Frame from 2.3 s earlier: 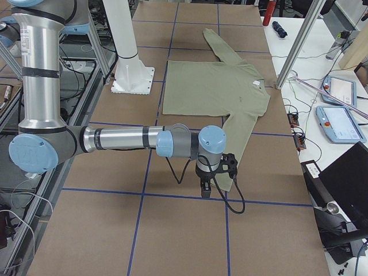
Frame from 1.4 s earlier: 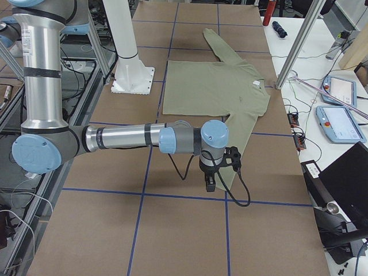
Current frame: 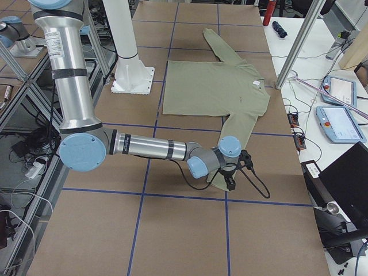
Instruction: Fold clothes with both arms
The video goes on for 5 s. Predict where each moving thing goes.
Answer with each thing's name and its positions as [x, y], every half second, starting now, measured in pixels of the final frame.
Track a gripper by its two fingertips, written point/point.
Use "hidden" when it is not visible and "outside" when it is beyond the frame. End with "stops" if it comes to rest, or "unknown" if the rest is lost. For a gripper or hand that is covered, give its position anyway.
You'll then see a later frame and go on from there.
olive green long-sleeve shirt: [221, 95] [221, 95] [221, 95] [221, 95] [221, 95] [221, 95] [221, 95] [220, 93] [220, 91] [219, 89] [217, 87]
robot's right gripper: [222, 170]/[229, 186] [218, 174]/[224, 189] [216, 175]/[222, 191] [216, 177]/[222, 191] [216, 180]/[220, 190] [218, 184]/[219, 186] [221, 178]/[222, 179] [235, 146]/[236, 147] [242, 110]/[242, 111] [241, 78]/[241, 78] [235, 52]/[235, 53]

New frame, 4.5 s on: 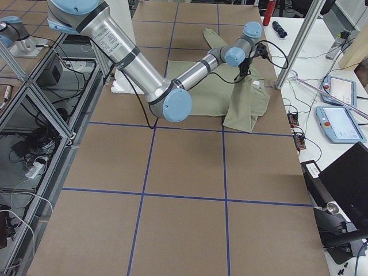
robot's left gripper: outside/[221, 3] outside/[220, 3] outside/[220, 3] outside/[220, 3] outside/[220, 3] outside/[221, 3] outside/[221, 3] outside/[221, 4] [216, 10]/[216, 15] [212, 17]/[214, 21] [206, 25]/[209, 29]
robot's right gripper: [241, 76]/[241, 77] [234, 51]/[234, 52] [224, 51]/[224, 52] [218, 51]/[219, 52] [218, 51]/[218, 52] [216, 48]/[217, 50] [211, 42]/[215, 51] [213, 46]/[215, 56] [215, 66]/[216, 76] [221, 91]/[224, 102] [220, 108]/[224, 121]

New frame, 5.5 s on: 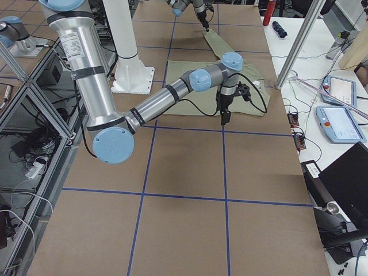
robot's left gripper: [204, 28]/[208, 32] [205, 29]/[208, 33] [205, 30]/[208, 34] [207, 32]/[207, 33] [207, 32]/[207, 32] [217, 35]/[217, 36] [230, 41]/[230, 41] [242, 52]/[242, 52] [228, 73]/[228, 73] [223, 80]/[224, 80] [210, 94]/[214, 95]
robot's right gripper: [218, 111]/[223, 124] [219, 110]/[223, 124] [218, 109]/[223, 122] [218, 109]/[223, 122] [218, 110]/[222, 123] [216, 115]/[220, 129] [212, 120]/[215, 135] [209, 122]/[212, 137] [209, 123]/[211, 138] [209, 122]/[211, 137] [210, 120]/[212, 135]

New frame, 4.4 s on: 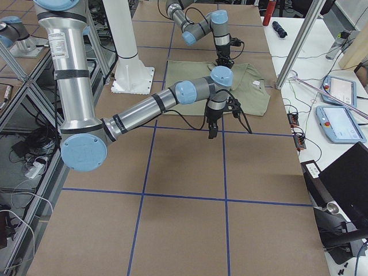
robot's left gripper: [225, 78]/[225, 78] [212, 93]/[215, 93] [209, 89]/[216, 92] [212, 74]/[217, 79] [206, 50]/[208, 55] [202, 39]/[202, 43] stops
robot's right gripper: [209, 123]/[211, 137] [210, 121]/[212, 136] [210, 118]/[212, 133] [209, 110]/[210, 124] [196, 101]/[195, 113] [176, 104]/[174, 115] [169, 105]/[167, 116] [167, 105]/[165, 116] [167, 106]/[165, 117] [166, 109]/[165, 117] [166, 111]/[165, 116]

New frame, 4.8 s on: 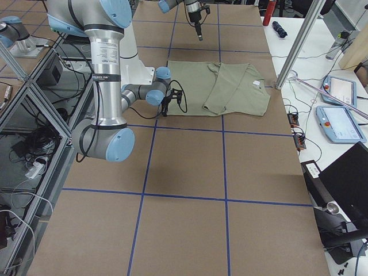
robot's left gripper: [201, 37]/[201, 41] [201, 37]/[201, 41] [201, 37]/[201, 41] [192, 44]/[194, 49] [176, 56]/[178, 62] [173, 58]/[176, 65] [172, 59]/[174, 65] [171, 60]/[172, 65] [170, 61]/[171, 65] [170, 63]/[170, 64] [168, 56]/[168, 56]
robot's right gripper: [166, 111]/[165, 116] [166, 112]/[165, 115] [166, 110]/[166, 110] [167, 104]/[166, 104] [168, 101]/[168, 102] [168, 100]/[168, 101] [168, 100]/[168, 100] [168, 99]/[168, 100] stops

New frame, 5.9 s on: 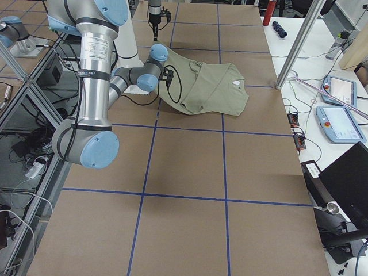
olive green long-sleeve shirt: [201, 85] [206, 86] [211, 86] [216, 86] [218, 86] [220, 86] stops
robot's left gripper: [156, 41]/[156, 41] [166, 40]/[166, 40] [191, 35]/[191, 35] [208, 40]/[209, 40] [221, 47]/[221, 47] [227, 54]/[227, 54] [230, 55]/[230, 55] [233, 56]/[233, 56] [234, 56]/[234, 56] [234, 56]/[235, 57] [234, 53]/[236, 57]
robot's right gripper: [149, 88]/[149, 88] [166, 84]/[165, 85] [192, 83]/[192, 84] [218, 83]/[217, 84] [233, 90]/[233, 90] [237, 99]/[237, 99] [239, 103]/[239, 103] [241, 103]/[240, 103] [241, 104]/[241, 105] [242, 103]/[242, 104] [242, 98]/[239, 106]

